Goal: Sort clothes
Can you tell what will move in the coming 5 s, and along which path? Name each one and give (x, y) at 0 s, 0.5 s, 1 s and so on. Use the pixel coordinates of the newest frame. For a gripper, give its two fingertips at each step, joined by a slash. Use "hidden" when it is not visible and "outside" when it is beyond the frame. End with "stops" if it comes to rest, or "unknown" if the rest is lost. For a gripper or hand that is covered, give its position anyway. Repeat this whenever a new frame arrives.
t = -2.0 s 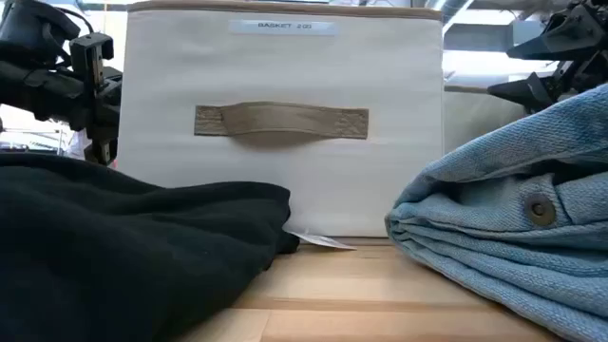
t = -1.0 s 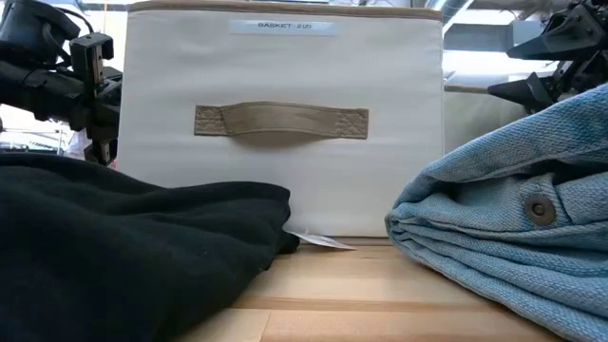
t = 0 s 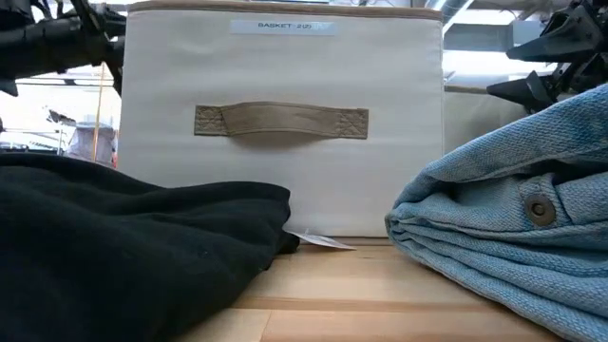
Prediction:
robot's left gripper: (191, 38)/(191, 38) (205, 33)/(205, 32) outside (332, 3)/(333, 3) (346, 72)/(359, 61) (338, 128)/(355, 117) (335, 161)/(353, 153) (330, 178)/(348, 171) (330, 204)/(349, 198) (343, 197)/(343, 197) (351, 137)/(351, 137)
robot's right gripper: (503, 60)/(487, 89) outside/(487, 27) outside outside outside outside outside/(497, 2) outside/(496, 5) outside/(495, 6) stops

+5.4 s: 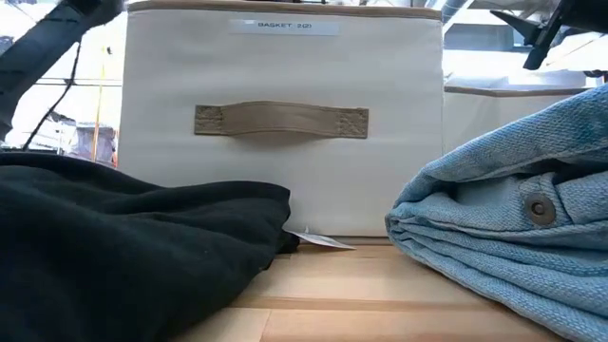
teal garment: hidden hidden (429, 34) (441, 39) (453, 47) (446, 80) hidden hidden hidden hidden hidden
robot's left gripper: (346, 65)/(346, 65) outside outside outside outside (423, 21)/(427, 12) (425, 13)/outside outside outside outside outside
robot's right gripper: outside/(493, 12) outside/(499, 1) outside outside outside outside outside outside outside outside outside

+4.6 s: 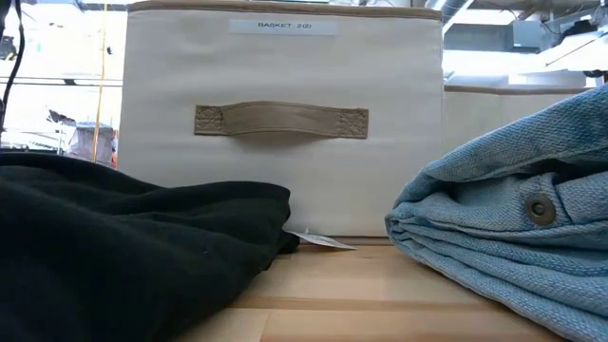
light blue denim garment: (523, 215) (523, 215) (523, 214) (523, 212) (523, 209) (524, 207) (526, 203) (523, 192) (508, 146) (494, 49) (465, 19)

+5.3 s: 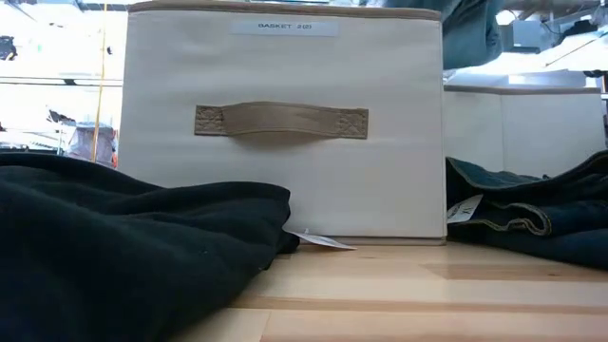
light blue denim garment: (447, 28) (455, 38) (453, 45) (468, 56) (492, 72) (493, 86) (494, 97) hidden hidden hidden hidden
robot's right gripper: outside outside outside (471, 2)/(473, 3) outside (462, 37)/(466, 38) (462, 44)/(489, 45) outside/(468, 5) outside outside outside

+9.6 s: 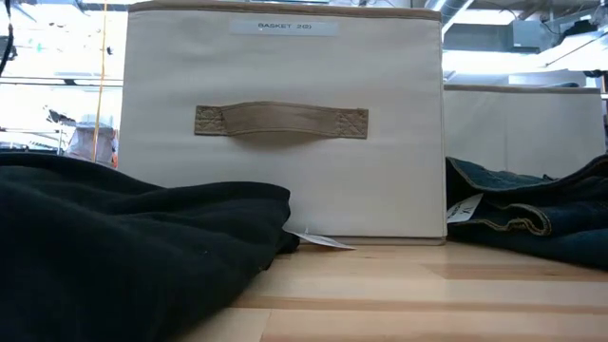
black garment: (122, 247) (122, 247) (122, 247) (122, 247) (122, 247) (120, 251) (119, 253) (131, 241) (155, 184) (204, 79) hidden
robot's left gripper: outside outside (277, 11)/outside (241, 126)/(213, 109) (198, 193)/(159, 189) (176, 244)/(133, 253) (169, 266)/(138, 279) (156, 263)/(153, 264) (216, 102)/(213, 99) outside outside

